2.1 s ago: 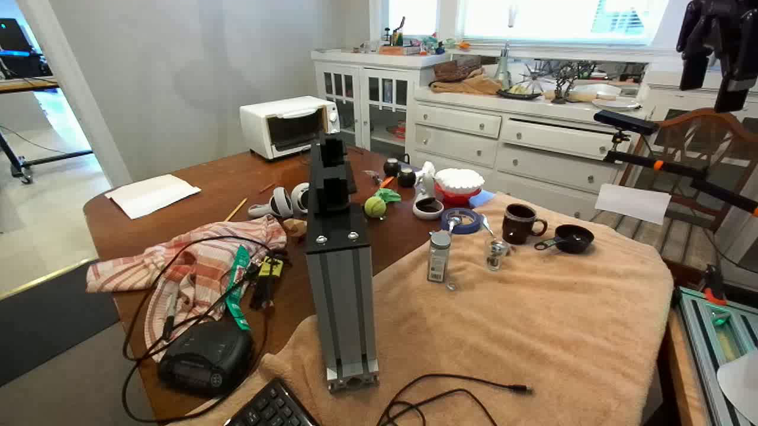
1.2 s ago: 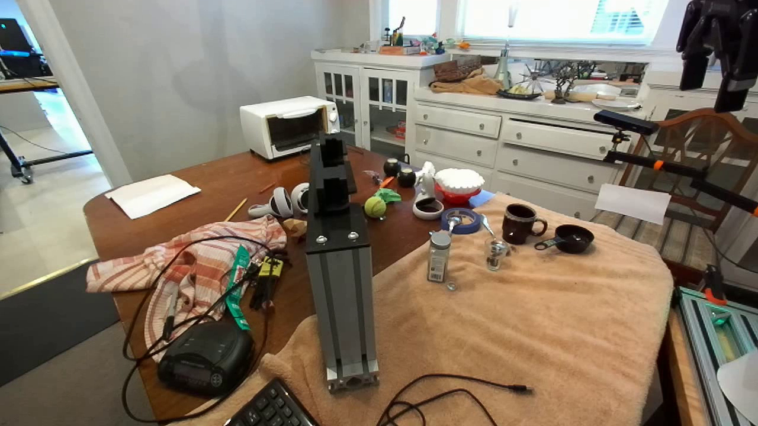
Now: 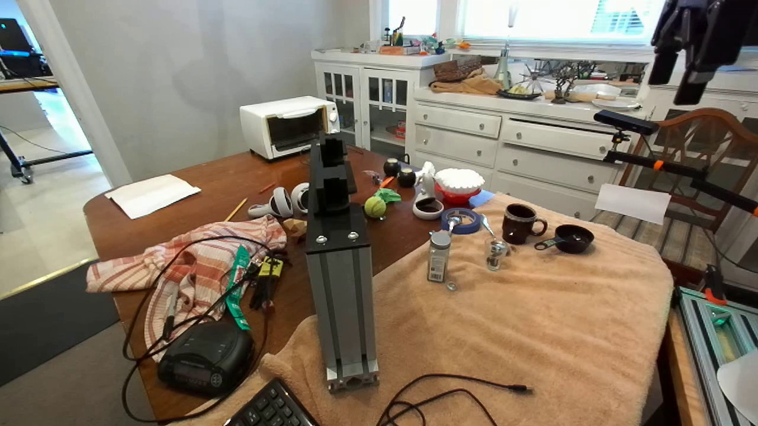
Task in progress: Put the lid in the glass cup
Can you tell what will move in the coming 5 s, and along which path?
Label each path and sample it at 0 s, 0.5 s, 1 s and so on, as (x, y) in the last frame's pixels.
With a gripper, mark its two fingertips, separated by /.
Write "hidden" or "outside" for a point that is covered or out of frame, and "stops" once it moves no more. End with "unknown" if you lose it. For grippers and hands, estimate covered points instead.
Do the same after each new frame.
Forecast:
gripper: (656, 84)/(681, 104) (571, 80)/(579, 103) (533, 111)/(527, 136) (531, 129)/(521, 156) (523, 142)/(512, 169) (467, 197)/(455, 223) (455, 210)/(443, 231) (455, 214)/(443, 236) (458, 219)/(451, 241) (464, 225)/(456, 247) (463, 228)/(453, 250)

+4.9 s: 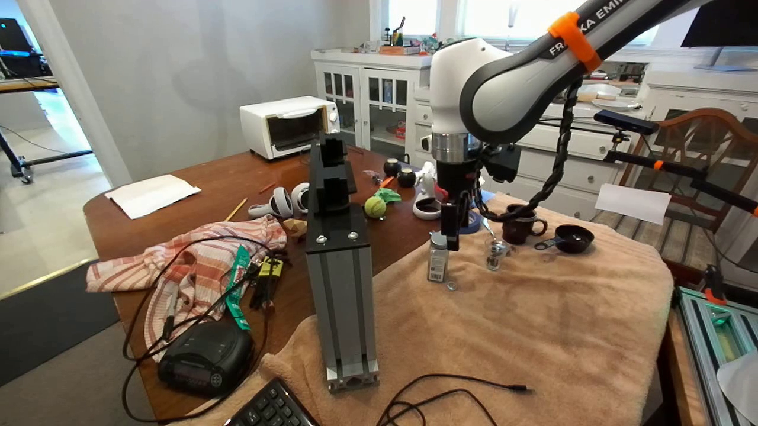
grey round jar lid: (441, 238) (441, 238) (441, 238) (441, 238) (441, 238) (441, 238) (441, 238) (450, 233) (457, 224) (477, 221) (487, 225)
gripper: (463, 227)/(454, 249) (458, 229)/(446, 251) (455, 231)/(442, 252) (452, 234)/(440, 252) (448, 238)/(439, 251) (446, 236)/(438, 249) (446, 237)/(438, 248) (456, 231)/(448, 243) (462, 224)/(451, 233) (486, 222)/(471, 228) (495, 224)/(480, 230)

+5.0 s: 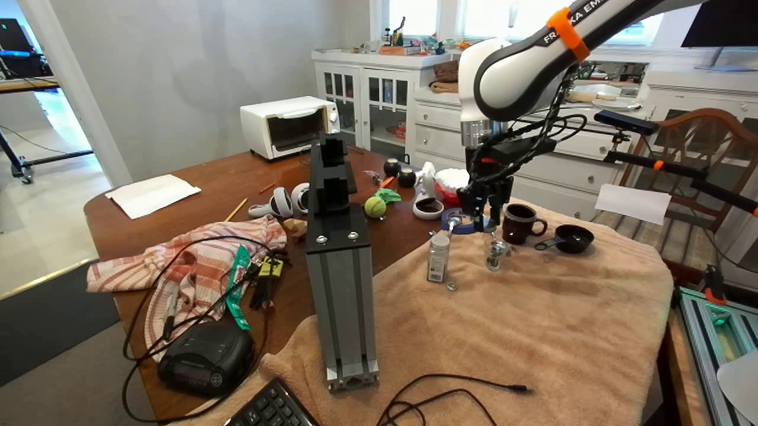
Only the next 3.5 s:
grey round jar lid: (487, 225) (496, 231) (500, 243) (498, 243) (497, 241) (496, 241) (496, 245) (495, 247)
gripper: (495, 224)/(480, 230) (503, 230)/(491, 236) (509, 241)/(497, 248) (505, 242)/(493, 248) (505, 240)/(491, 246) (505, 239)/(492, 246) (506, 241)/(492, 247) (512, 234)/(485, 246)

